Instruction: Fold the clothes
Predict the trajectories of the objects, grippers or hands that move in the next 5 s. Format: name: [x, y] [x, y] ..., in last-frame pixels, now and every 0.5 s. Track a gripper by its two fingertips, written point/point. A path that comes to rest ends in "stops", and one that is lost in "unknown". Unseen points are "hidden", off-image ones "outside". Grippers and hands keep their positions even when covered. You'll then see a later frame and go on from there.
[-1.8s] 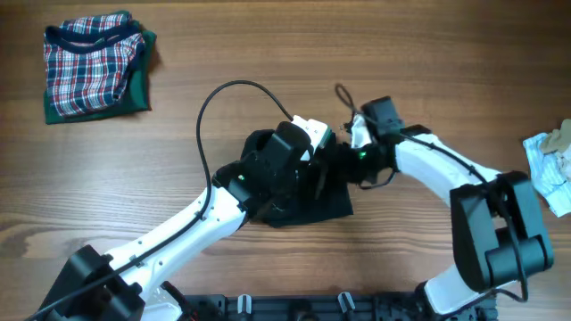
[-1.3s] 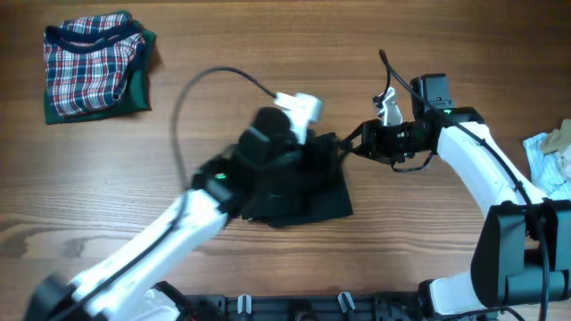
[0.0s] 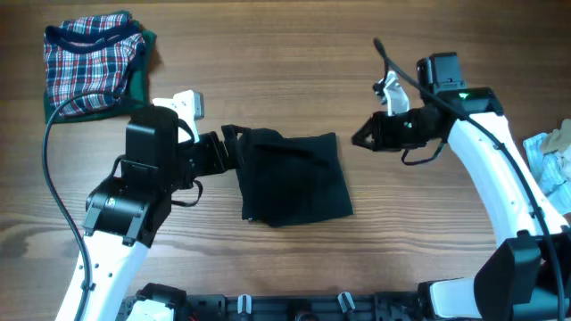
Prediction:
robot's left gripper: [209, 138]/[248, 132] [208, 138]/[248, 132] [207, 140]/[247, 133] [205, 144]/[246, 138] [204, 144]/[246, 138] [204, 144]/[246, 138] [205, 145]/[247, 138] [170, 145]/[210, 126] [169, 148]/[209, 130] stops
robot's right gripper: [353, 141]/[360, 141] [304, 163]/[309, 159] [321, 146]/[321, 146] [331, 162]/[344, 163] [310, 166]/[326, 170] [310, 167]/[310, 167] [352, 153]/[352, 153] [279, 155]/[295, 142] [257, 160]/[258, 160] [298, 152]/[300, 151] [258, 169]/[271, 158]

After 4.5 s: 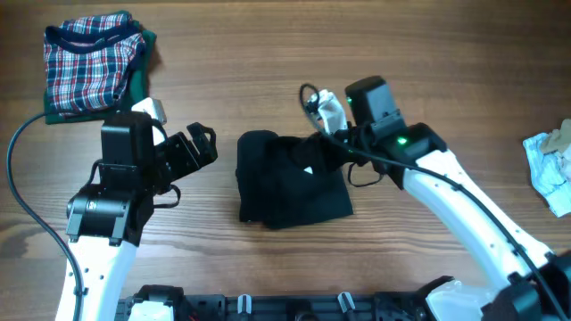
black polo shirt with white logo: [291, 180] [290, 178] [289, 176] [302, 176] [321, 177] [321, 177] [325, 177] [327, 166] [330, 154] [315, 127] [177, 29]
robot's left gripper: [170, 151]/[211, 133] [170, 152]/[211, 134] [172, 152]/[213, 134] [171, 151]/[211, 133] [171, 152]/[211, 134] [165, 152]/[205, 132] [175, 158]/[214, 138] [245, 179]/[275, 172] [295, 178]/[313, 178] [294, 127]/[295, 126] [186, 10]/[186, 9]
robot's right gripper: [298, 152]/[300, 151] [258, 169]/[271, 158] [258, 176]/[258, 175] [319, 159]/[320, 159] [332, 164]/[371, 168] [317, 137]/[318, 137] [339, 159]/[341, 159] [344, 123]/[381, 125] [359, 121]/[395, 125] [365, 121]/[401, 126] [365, 125]/[400, 131]

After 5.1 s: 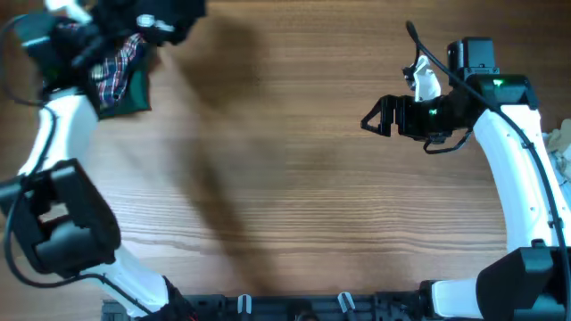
black polo shirt with white logo: [147, 9] [79, 20] [84, 29] [89, 38] [91, 42] [91, 42] [91, 42] [89, 44] stops
robot's left gripper: [144, 0]/outside [54, 20]/[54, 18] [76, 7]/[77, 7] [92, 67]/[96, 51] [60, 73]/[56, 49] [111, 30]/[111, 30] [89, 29]/[89, 29] [80, 59]/[80, 59] [60, 43]/[103, 24] [214, 110]/[257, 115] [232, 131]/[282, 147]
robot's right gripper: [365, 125]/[400, 131] [365, 125]/[400, 131] [365, 122]/[401, 128] [363, 128]/[398, 134] [363, 128]/[398, 134] [363, 126]/[398, 131] [363, 127]/[398, 132] [363, 129]/[398, 134] [377, 94]/[418, 95] [445, 152]/[512, 142] [455, 146]/[525, 140]

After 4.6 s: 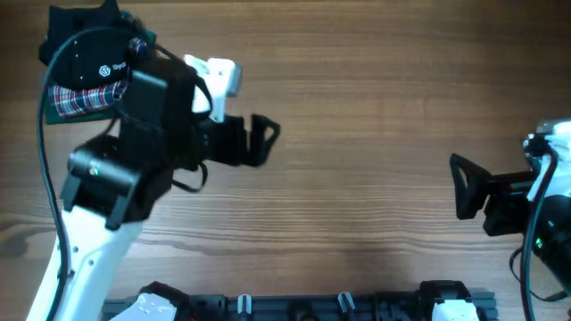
robot's left gripper: [228, 117]/[276, 129] [232, 131]/[282, 147] [166, 109]/[215, 116] [155, 160]/[199, 163] [162, 170]/[203, 170] stops
robot's right gripper: [455, 155]/[525, 148] [455, 146]/[525, 140] [455, 145]/[524, 139] [455, 145]/[524, 139] [455, 145]/[524, 139] [455, 145]/[524, 139] [430, 128]/[497, 112] [396, 163]/[445, 151] [391, 170]/[438, 159] stops

